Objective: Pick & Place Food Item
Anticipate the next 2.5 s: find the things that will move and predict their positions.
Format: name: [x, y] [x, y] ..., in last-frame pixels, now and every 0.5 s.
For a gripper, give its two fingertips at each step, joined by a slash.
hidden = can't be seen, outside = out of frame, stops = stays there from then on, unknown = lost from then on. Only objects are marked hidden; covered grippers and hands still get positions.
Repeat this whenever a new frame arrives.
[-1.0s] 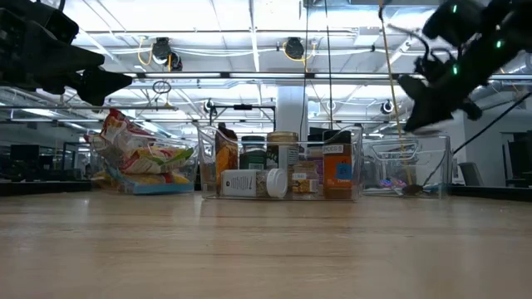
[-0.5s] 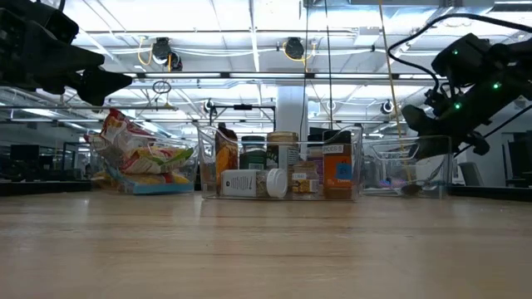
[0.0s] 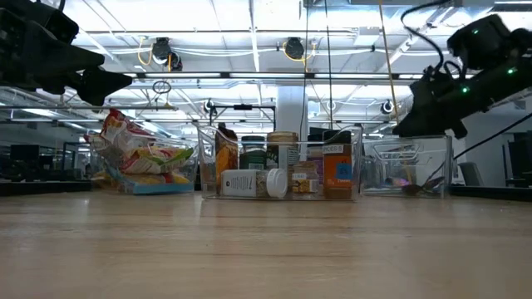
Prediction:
right gripper: [393, 133]/[393, 130] [398, 92]/[398, 88] [402, 87]/[404, 83] stops

